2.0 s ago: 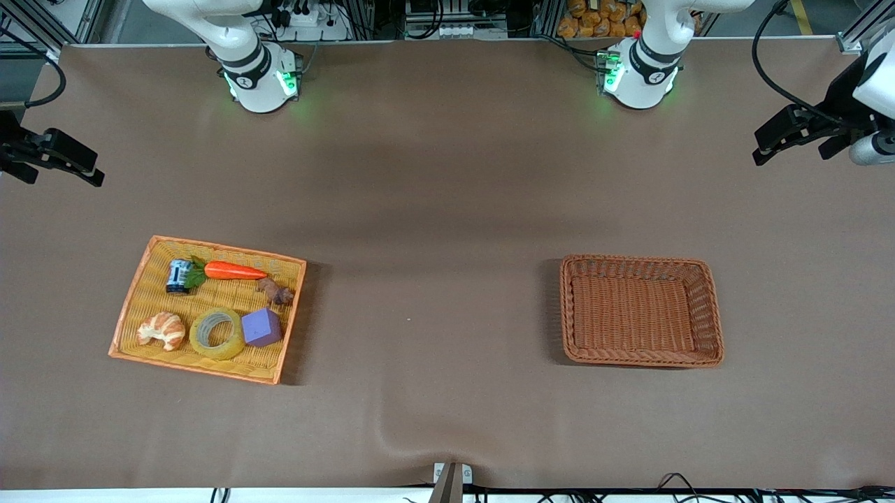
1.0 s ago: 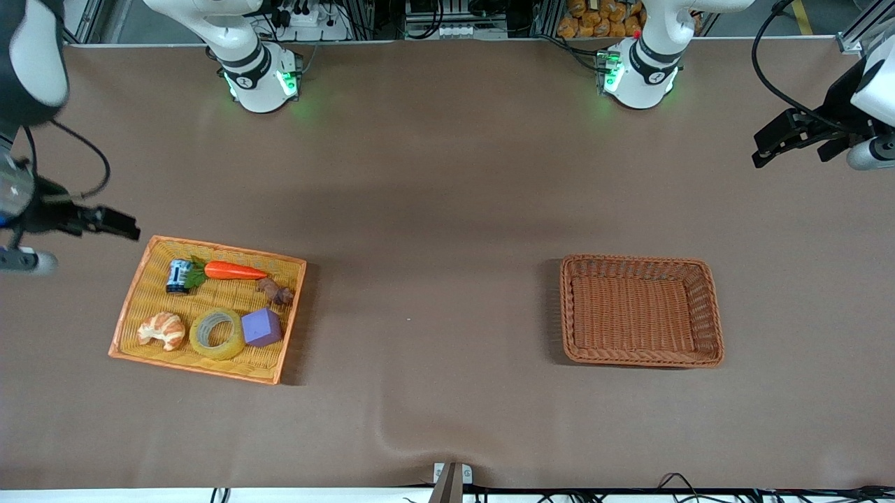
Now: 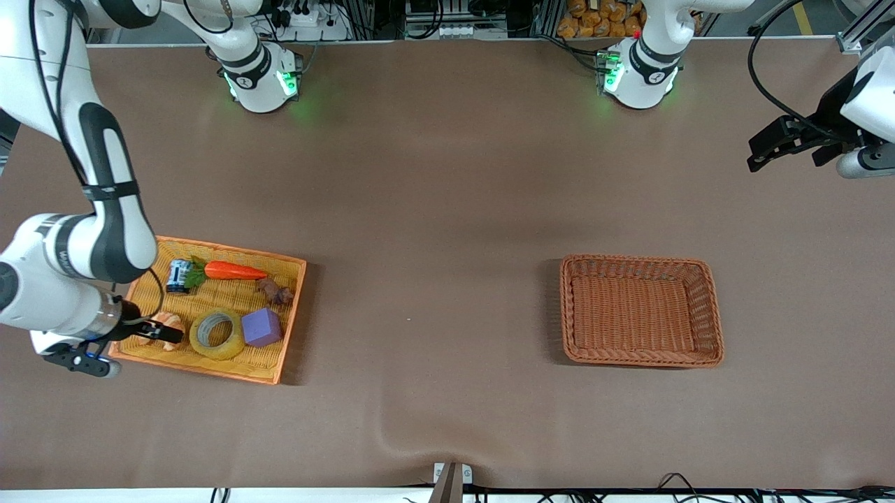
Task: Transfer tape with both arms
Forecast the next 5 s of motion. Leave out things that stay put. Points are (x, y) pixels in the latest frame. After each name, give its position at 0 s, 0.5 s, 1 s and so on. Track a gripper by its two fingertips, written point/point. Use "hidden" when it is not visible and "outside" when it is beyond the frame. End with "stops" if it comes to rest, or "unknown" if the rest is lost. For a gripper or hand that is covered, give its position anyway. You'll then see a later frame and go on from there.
yellow tape roll: (217, 334) (217, 334) (217, 334) (216, 334) (213, 339) (247, 326) (280, 314) (329, 307) (379, 302) (424, 296) (424, 297)
robot's left gripper: (752, 167)/(811, 161) (749, 171)/(809, 165) (751, 176)/(810, 169) (764, 183)/(822, 175) (770, 184)/(827, 176) (765, 187)/(822, 179) (765, 188)/(823, 180) (766, 188)/(824, 180) (754, 200)/(810, 193) (658, 268)/(708, 268) (530, 290)/(575, 294)
robot's right gripper: (141, 326)/(178, 337) (165, 327)/(198, 340) (179, 323)/(211, 335) (193, 330)/(205, 334) (180, 333)/(188, 336) (171, 310)/(180, 312) (251, 305)/(260, 308) (343, 282)/(352, 285) (391, 286)/(398, 290) (390, 280)/(411, 293) (285, 291)/(322, 315)

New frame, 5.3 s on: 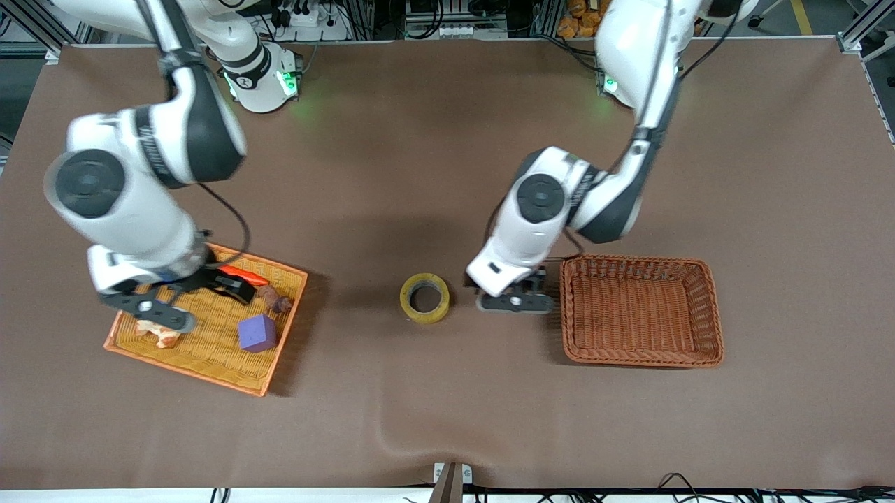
yellow tape roll: (424, 298) (424, 298) (424, 298) (424, 298) (444, 304) (549, 321) (618, 307) (658, 295) stops
robot's left gripper: (479, 290)/(521, 291) (436, 287)/(475, 290) (436, 297)/(467, 299) (430, 301)/(457, 302) (444, 302)/(454, 302) (552, 320)/(563, 317) (661, 305)/(672, 302) (677, 293)/(686, 291) (688, 312)/(724, 305) (748, 276)/(798, 266) (753, 212)/(812, 205)
robot's right gripper: (202, 283)/(247, 300) (117, 275)/(166, 278) (47, 232)/(101, 230) (20, 203)/(79, 201) (20, 159)/(79, 160) (32, 158)/(89, 157) (25, 159)/(83, 157) stops

